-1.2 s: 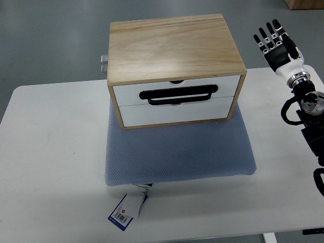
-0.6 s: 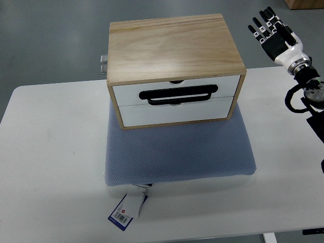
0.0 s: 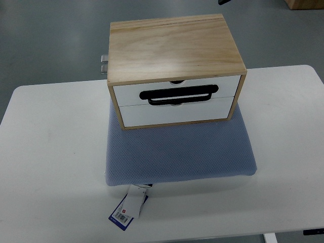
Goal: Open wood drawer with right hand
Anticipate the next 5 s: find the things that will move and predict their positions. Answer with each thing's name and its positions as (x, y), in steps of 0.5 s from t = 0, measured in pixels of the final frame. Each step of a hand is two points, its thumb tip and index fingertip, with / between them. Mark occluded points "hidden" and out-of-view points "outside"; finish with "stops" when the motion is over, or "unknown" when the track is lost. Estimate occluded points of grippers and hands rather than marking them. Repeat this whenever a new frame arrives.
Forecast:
white-front wooden drawer with black handle: (177, 90) (177, 90) (177, 90) (177, 90) (177, 90) (179, 101) (182, 110) stops
black and white robot hand: outside (132, 93)/(114, 55) (150, 104)/(132, 69) (167, 115)/(150, 84) (185, 126)/(168, 98) (194, 148)/(170, 121) (203, 167)/(172, 140) (206, 167)/(173, 141) (207, 166)/(174, 141) (204, 158)/(172, 128) outside

